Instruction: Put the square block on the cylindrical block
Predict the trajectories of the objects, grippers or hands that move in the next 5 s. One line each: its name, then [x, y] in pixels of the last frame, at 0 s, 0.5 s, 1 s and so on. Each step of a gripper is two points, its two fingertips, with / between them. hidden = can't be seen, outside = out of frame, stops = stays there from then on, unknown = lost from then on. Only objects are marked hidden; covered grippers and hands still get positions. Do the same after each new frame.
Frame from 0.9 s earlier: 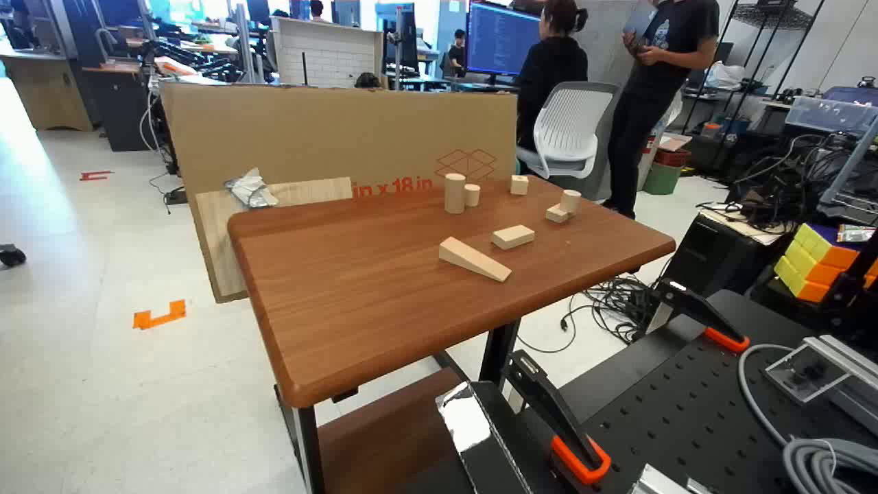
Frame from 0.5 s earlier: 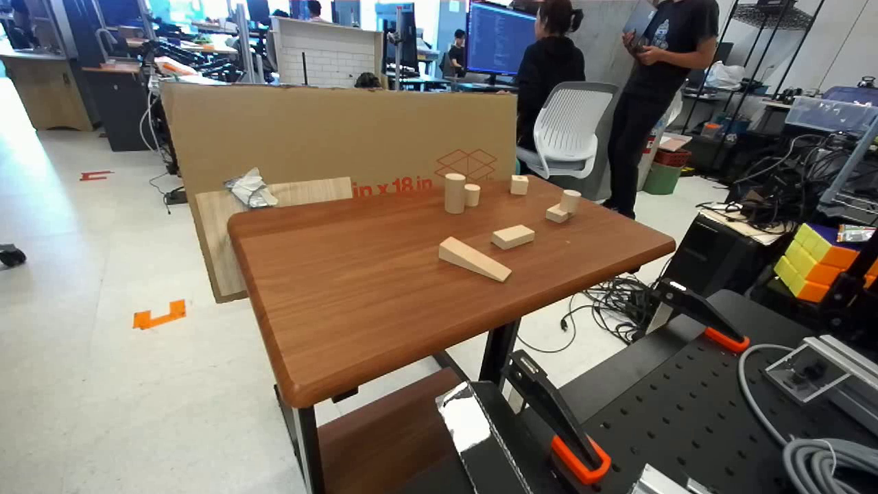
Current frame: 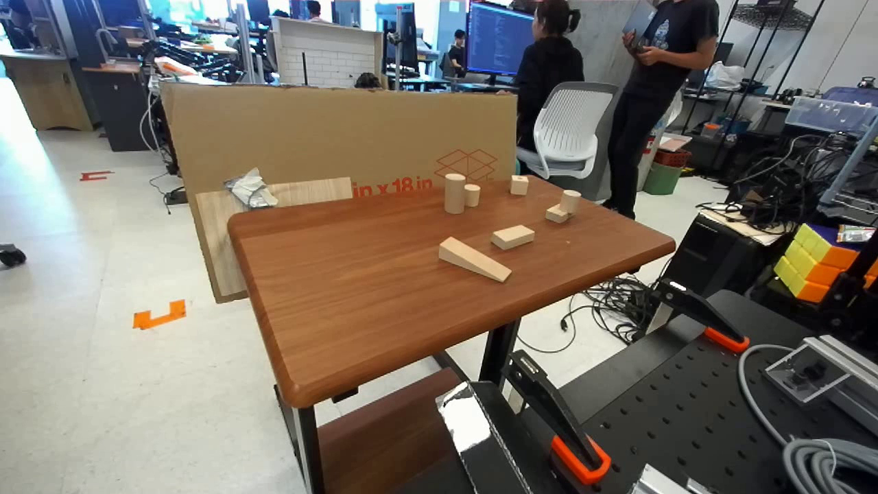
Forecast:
square wooden block: [519, 185] [519, 185] [519, 185] [519, 185] [519, 185] [519, 185] [519, 185] [518, 185] [519, 179] [535, 158] [571, 148]
gripper: outside outside [608, 105]/[574, 107] [564, 138]/[525, 142] [571, 139]/[531, 142] [569, 155]/[528, 156] [555, 175]/[514, 176] [537, 186]/[508, 187] [526, 183]/[511, 184] [544, 159]/[529, 160] [587, 149]/[571, 150]

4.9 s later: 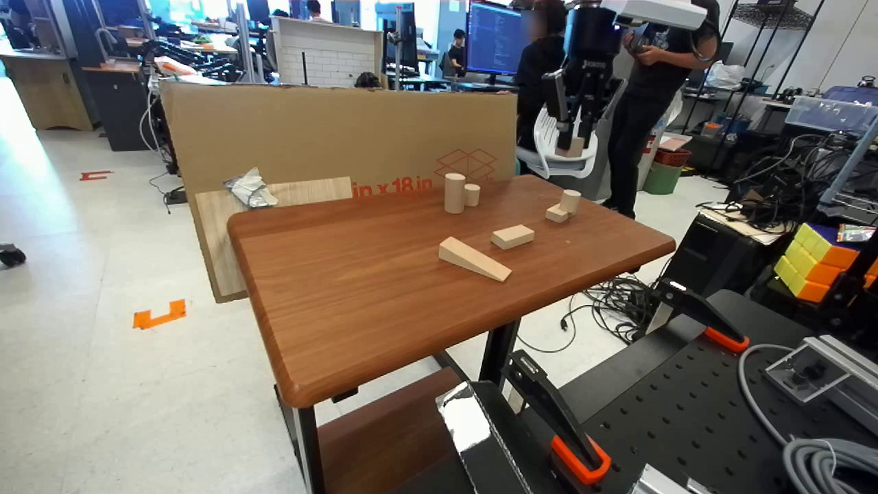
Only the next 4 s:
square wooden block: [569, 147] [585, 157] [596, 168] [592, 177] [587, 181] [583, 183] [577, 184] stops
gripper: [583, 149]/[567, 150] [607, 161]/[591, 163] [608, 169]/[593, 172] [603, 184]/[588, 187] [599, 184]/[584, 186] [594, 186]/[580, 189] [587, 186]/[573, 189] [593, 182]/[563, 187] [602, 154]/[562, 159]

